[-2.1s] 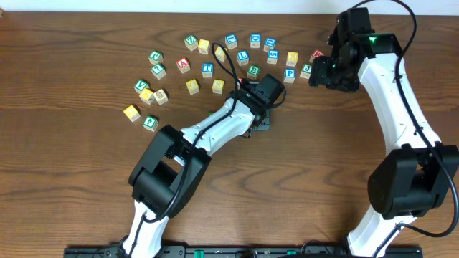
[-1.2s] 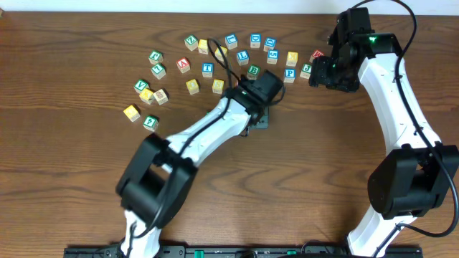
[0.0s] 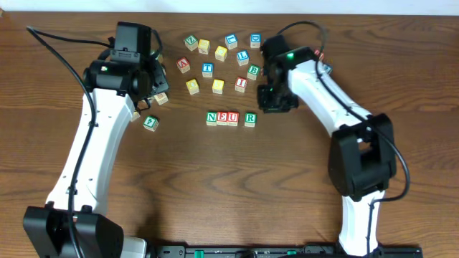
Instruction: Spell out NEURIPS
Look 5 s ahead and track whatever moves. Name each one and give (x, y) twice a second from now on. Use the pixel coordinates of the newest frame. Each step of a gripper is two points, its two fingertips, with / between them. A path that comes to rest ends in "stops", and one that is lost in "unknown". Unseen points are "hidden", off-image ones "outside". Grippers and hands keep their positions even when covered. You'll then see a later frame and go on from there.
green R block: (250, 120) (250, 120) (250, 120) (250, 120) (247, 120) stops
robot's right gripper: (265, 112)/(271, 111) (264, 118)/(270, 118) (257, 120)/(264, 120) (256, 120)/(263, 120) (252, 117)/(259, 117) (245, 116)/(253, 116) (242, 113)/(250, 112) (247, 114)/(253, 114) (247, 113)/(253, 112) (254, 110)/(261, 110) (254, 114)/(260, 113)

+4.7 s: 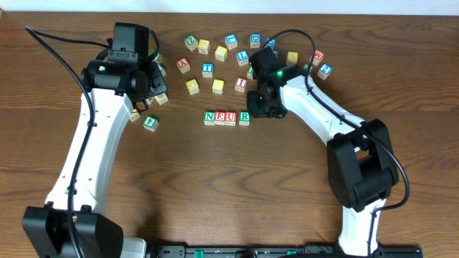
robot's right gripper: (255, 112)/(261, 112) (254, 114)/(260, 114) (252, 115)/(258, 115) (248, 113)/(254, 113) (244, 114)/(250, 113) (245, 116)/(253, 116) (257, 102)/(271, 101) (259, 94)/(276, 92) (259, 96)/(278, 95) (255, 86)/(274, 84) (251, 77)/(271, 74)

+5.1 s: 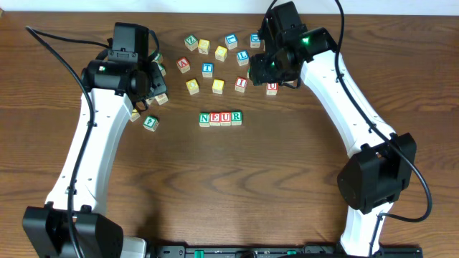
robot's right gripper: (251, 75)/(271, 73) (242, 76)/(262, 73) (241, 75)/(261, 74) (241, 74)/(260, 74) (231, 75)/(251, 74) (231, 75)/(251, 75) (232, 75)/(252, 75) (234, 77)/(255, 77) (234, 66)/(254, 66) (234, 68)/(251, 68) (234, 75)/(250, 76)

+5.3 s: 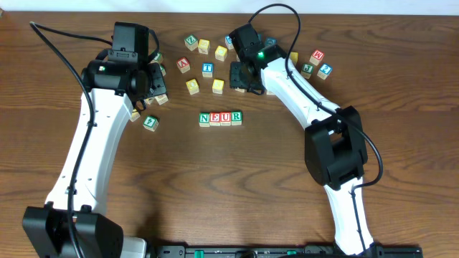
red I block: (241, 85) (241, 85) hidden (244, 87) (247, 100) (252, 116) (253, 116) (255, 115) (255, 116) (255, 117) (252, 119)
robot's right gripper: (235, 80)/(250, 81) (235, 82)/(249, 83) (237, 84)/(247, 85) (242, 87)/(250, 88) (253, 94)/(262, 94) (247, 113)/(255, 112) (245, 112)/(254, 111) (251, 105)/(258, 105) (261, 101)/(263, 101) (263, 109)/(265, 109) (263, 117)/(265, 117)

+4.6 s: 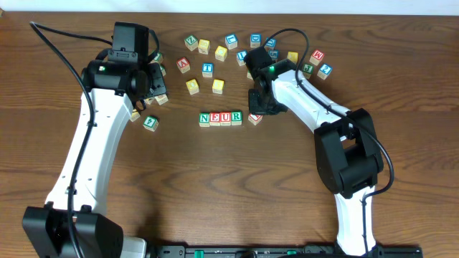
red I block: (255, 118) (252, 119) (248, 121) hidden hidden hidden hidden hidden (246, 118) stops
robot's right gripper: (263, 110)/(265, 110) (263, 118)/(265, 118) (255, 122)/(257, 122) (255, 123)/(257, 123) (251, 132)/(251, 132) (245, 135)/(245, 135) (244, 129)/(244, 129) (246, 127)/(246, 127) (264, 92)/(265, 92) (265, 89)/(268, 89) (262, 83)/(266, 83)

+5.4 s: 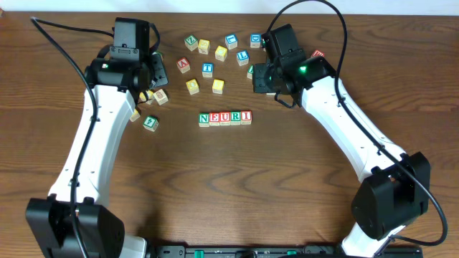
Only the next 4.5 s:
robot's right gripper: (260, 78)/(265, 78) (259, 78)/(265, 78) (257, 85)/(264, 85) (256, 88)/(263, 88) (253, 91)/(260, 91) (251, 92)/(259, 91) (248, 94)/(257, 93) (247, 98)/(259, 97) (244, 66)/(258, 65) (275, 60)/(289, 61)

